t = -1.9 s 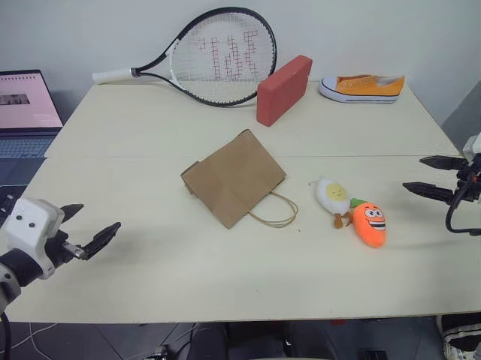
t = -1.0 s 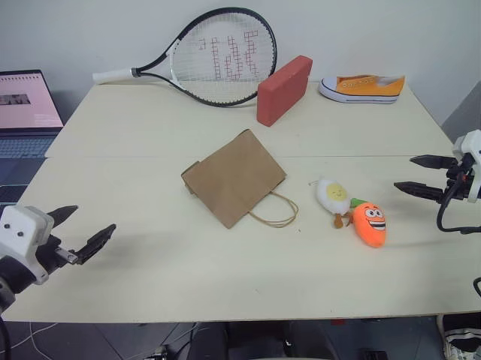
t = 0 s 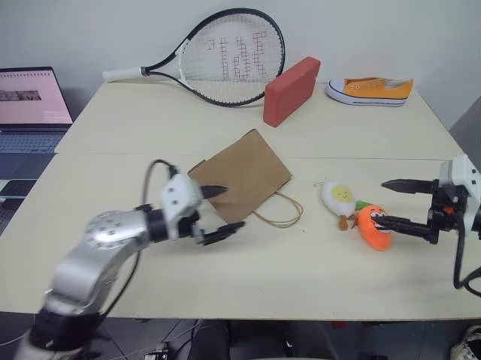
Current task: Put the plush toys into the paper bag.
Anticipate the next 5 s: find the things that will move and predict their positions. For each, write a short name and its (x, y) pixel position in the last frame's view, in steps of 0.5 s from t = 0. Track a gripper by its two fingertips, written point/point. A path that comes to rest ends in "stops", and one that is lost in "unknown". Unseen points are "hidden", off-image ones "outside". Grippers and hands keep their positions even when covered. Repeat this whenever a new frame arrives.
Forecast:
brown paper bag: (240, 178) (240, 178) (239, 177) (236, 173) (236, 174) (235, 175) (235, 173) (231, 162) (231, 168) (233, 170) (236, 172)
left gripper: (228, 189)/(245, 223) (280, 193)/(293, 224) (283, 198)/(291, 214) (282, 196)/(286, 200) (277, 184)/(280, 187) (272, 171)/(274, 174) (259, 146)/(262, 149) (249, 80)/(251, 84) (253, 111)/(255, 114) (265, 144)/(267, 147) (273, 158)/(275, 161)
right gripper: (381, 184)/(371, 218) (368, 205)/(358, 245) (363, 199)/(350, 237) (352, 196)/(337, 230) (317, 196)/(306, 219) (281, 196)/(274, 208) (252, 196)/(248, 198) (250, 196)/(247, 198) (250, 196)/(246, 198) (264, 188)/(251, 198) (307, 192)/(285, 208)

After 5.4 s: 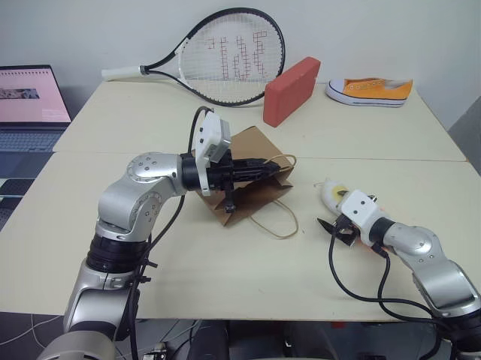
fried egg plush toy: (339, 200) (338, 198) (305, 195) (273, 189) (255, 187) (245, 189) (244, 191) (243, 191) (241, 189) stops
orange carrot plush toy: (374, 226) (373, 226) (373, 226) (374, 226) (374, 226) (374, 226) (374, 226) (370, 224) (368, 221) (339, 208) (286, 199)
left gripper: (278, 165)/(280, 168) (278, 165)/(280, 168) (278, 165)/(280, 168) (279, 165)/(282, 168) (280, 166)/(282, 170) (280, 167)/(282, 170) (279, 170)/(281, 172) (279, 173)/(282, 175) (273, 169)/(275, 172) (269, 158)/(271, 161) (271, 159)/(274, 162)
right gripper: (346, 199)/(317, 218) (342, 190)/(329, 200) (308, 186)/(300, 193) (275, 180)/(269, 186) (266, 175)/(255, 184) (271, 172)/(254, 192) (337, 189)/(317, 213) (401, 214)/(376, 232) (384, 222)/(376, 227) (352, 210)/(349, 214) (298, 199)/(294, 203)

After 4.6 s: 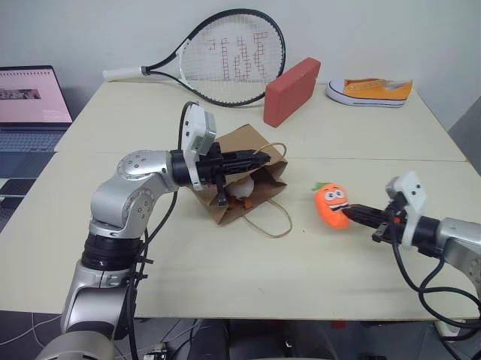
brown paper bag: (233, 173) (235, 174) (234, 175) (233, 175) (232, 175) (230, 175) (230, 175) (229, 174) (236, 170) (254, 172) (272, 174)
fried egg plush toy: (239, 187) (239, 189) (238, 190) (235, 188) hidden hidden hidden hidden (229, 182) hidden hidden
orange carrot plush toy: (332, 205) (274, 197) (256, 184) (247, 183) (246, 189) (245, 190) (245, 190) (244, 188) (253, 178) (268, 172) (283, 167)
left gripper: (268, 155)/(271, 158) (272, 160)/(274, 163) (273, 168)/(275, 171) (273, 169)/(275, 173) (270, 167)/(273, 170) (269, 165)/(271, 168) (268, 164)/(270, 167) (266, 161)/(268, 164) (261, 140)/(264, 144) (260, 123)/(265, 130) (259, 106)/(266, 116)
right gripper: (345, 207)/(342, 211) (286, 198)/(282, 201) (267, 183)/(263, 186) (259, 178)/(252, 187) (264, 174)/(250, 190) (301, 187)/(286, 214) (295, 199)/(280, 222) (287, 202)/(280, 211) (295, 187)/(293, 189) (310, 166)/(307, 169) (324, 146)/(321, 149)

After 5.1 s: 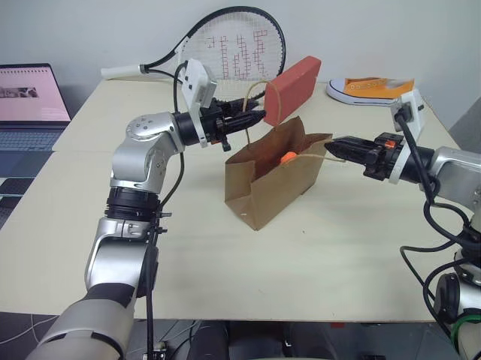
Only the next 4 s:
brown paper bag: (275, 174) (275, 174) (277, 174) (278, 174) (279, 175) (282, 175) (290, 182) (293, 191) (307, 209)
left gripper: (259, 103)/(266, 113) (219, 122)/(238, 149) (213, 165)/(236, 188) (232, 160)/(253, 183) (242, 170)/(263, 195) (250, 172)/(265, 187) (255, 177)/(261, 180) (257, 177)/(260, 180) (268, 191)/(271, 194)
right gripper: (327, 142)/(324, 145) (360, 123)/(341, 143) (350, 155)/(343, 197) (333, 173)/(330, 217) (331, 176)/(329, 220) (332, 172)/(329, 216) (341, 166)/(332, 212) (377, 174)/(364, 220) (398, 182)/(382, 226)

